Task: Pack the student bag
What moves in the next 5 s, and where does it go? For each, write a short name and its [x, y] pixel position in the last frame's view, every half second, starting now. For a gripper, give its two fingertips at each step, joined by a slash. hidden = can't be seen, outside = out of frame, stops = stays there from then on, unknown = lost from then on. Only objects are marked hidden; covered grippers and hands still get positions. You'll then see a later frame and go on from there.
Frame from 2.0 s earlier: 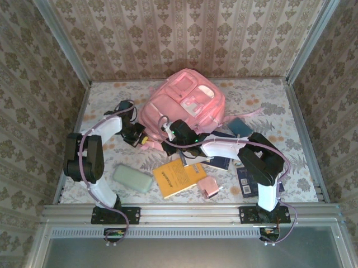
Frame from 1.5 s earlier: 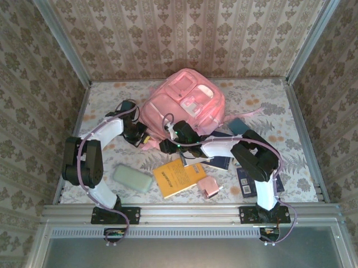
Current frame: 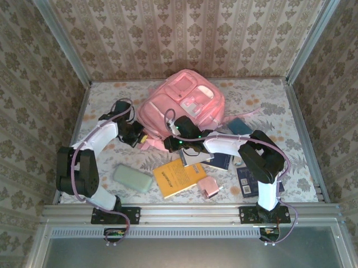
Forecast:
pink backpack: [182, 108] [183, 109] [184, 109] [186, 109] [188, 109] [187, 108] [184, 107] [179, 106] [174, 105] stops
robot's left gripper: [144, 138]/[144, 138] [140, 137]/[143, 132] [148, 135]/[154, 128] [155, 135]/[160, 129] [166, 135]/[166, 135] [161, 123]/[161, 123] [155, 125]/[155, 124] [156, 125]/[156, 125] [161, 128]/[161, 128] [169, 129]/[169, 129] [172, 129]/[172, 128]
robot's right gripper: [165, 143]/[166, 143] [167, 145]/[167, 145] [167, 146]/[167, 146] [170, 145]/[170, 145] [175, 147]/[175, 147] [176, 135]/[176, 135] [183, 135]/[185, 134] [177, 136]/[185, 128] [184, 122]/[184, 122] [189, 128]/[195, 124] [173, 140]/[180, 137]

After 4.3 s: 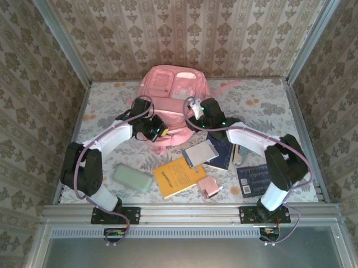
robot's right gripper: [187, 121]/[193, 117] [179, 138]/[185, 135] [174, 136]/[180, 134] [178, 135]/[178, 135] [178, 133]/[178, 133] [177, 134]/[177, 133] [176, 136]/[178, 135] [175, 136]/[175, 136] [178, 135]/[178, 135] stops

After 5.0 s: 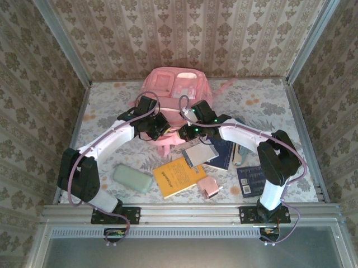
pink backpack: [174, 106] [174, 106] [176, 111] [175, 111] [174, 111] [171, 110] [167, 107] [164, 105] stops
robot's left gripper: [168, 129]/[168, 129] [165, 134]/[169, 130] [151, 153]/[163, 144] [160, 152]/[165, 148] [156, 149]/[157, 147] [153, 150]/[154, 148] [159, 145]/[161, 143] [161, 135]/[171, 131] [131, 133]/[146, 131] [153, 108]/[165, 107] [170, 118]/[176, 119]
robot's right gripper: [181, 134]/[181, 134] [182, 135]/[182, 135] [186, 148]/[187, 148] [177, 150]/[177, 150] [189, 144]/[189, 144] [201, 134]/[201, 134] [198, 106]/[202, 107] [203, 109]/[216, 107] [195, 128]/[212, 125] [196, 141]/[211, 139] [203, 149]/[218, 146]

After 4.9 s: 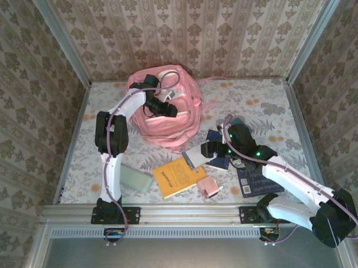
pink backpack: [164, 105] [162, 108] [157, 110] [150, 110] [151, 110] [152, 109] [152, 109] [152, 109] [153, 109] [152, 109] [155, 107]
pink pencil sharpener: [209, 187] [209, 187] [209, 187] [209, 187] [209, 187] [209, 187] [209, 184] [209, 176] [209, 168] hidden hidden
robot's left gripper: [169, 116]/[176, 117] [169, 122]/[169, 122] [161, 115]/[161, 115] [162, 107]/[162, 107] [155, 90]/[155, 90] [157, 92]/[157, 92] [159, 96]/[159, 96] [159, 95]/[159, 95] [159, 94]/[159, 93] [157, 83]/[157, 83] [160, 76]/[160, 76]
robot's right gripper: [202, 147]/[217, 144] [203, 149]/[218, 147] [195, 121]/[203, 122] [190, 110]/[201, 112] [198, 132]/[212, 131] [199, 174]/[214, 167] [202, 191]/[220, 182] [205, 190]/[217, 184] [206, 170]/[218, 166] [188, 119]/[199, 120] [164, 102]/[171, 106]

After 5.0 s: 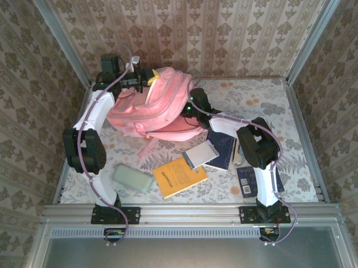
light blue and cream stapler: [241, 150] [241, 150] [241, 150] [241, 150] [241, 150] [241, 150] [240, 149] [239, 149] [239, 148] [239, 147] [239, 139]
robot's left gripper: [159, 76]/[159, 76] [159, 71]/[159, 71] [153, 70]/[153, 70] [154, 76]/[154, 76] [162, 90]/[162, 90] [163, 98]/[163, 98] [162, 95]/[162, 95] [162, 95]/[162, 95] [162, 95]/[162, 95] [162, 95]/[162, 95] [162, 88]/[162, 88]
robot's right gripper: [164, 102]/[171, 106] [149, 99]/[161, 105] [167, 107]/[184, 110] [185, 106]/[200, 107] [205, 127]/[225, 129] [232, 139]/[245, 143] [231, 144]/[242, 146] [231, 143]/[240, 145] [231, 143]/[239, 145] [232, 143]/[236, 144] [238, 135]/[240, 136]

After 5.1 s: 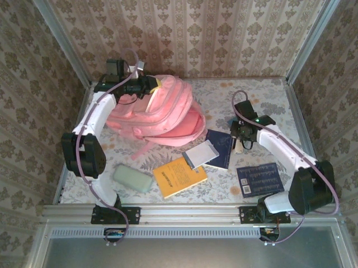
light blue and cream stapler: [239, 137] [211, 116] hidden hidden hidden hidden hidden hidden hidden hidden hidden
pale green pencil case: [133, 178] [133, 178] [133, 178] [133, 178] [133, 178] [133, 178] [133, 178] [133, 178] [129, 180] [130, 180] [140, 173]
robot's left gripper: [161, 85]/[161, 85] [162, 79]/[162, 79] [163, 78]/[163, 78] [159, 76]/[159, 76] [155, 77]/[155, 77] [157, 81]/[157, 81] [163, 89]/[163, 89] [162, 91]/[162, 91] stops
robot's right gripper: [237, 133]/[239, 133] [211, 111]/[213, 112] [176, 106]/[177, 107] [153, 98]/[160, 107] [169, 102]/[179, 110] [185, 121]/[203, 119] [146, 185]/[157, 168] [134, 191]/[144, 173] [135, 193]/[145, 175] [135, 192]/[145, 174] [138, 189]/[145, 176]

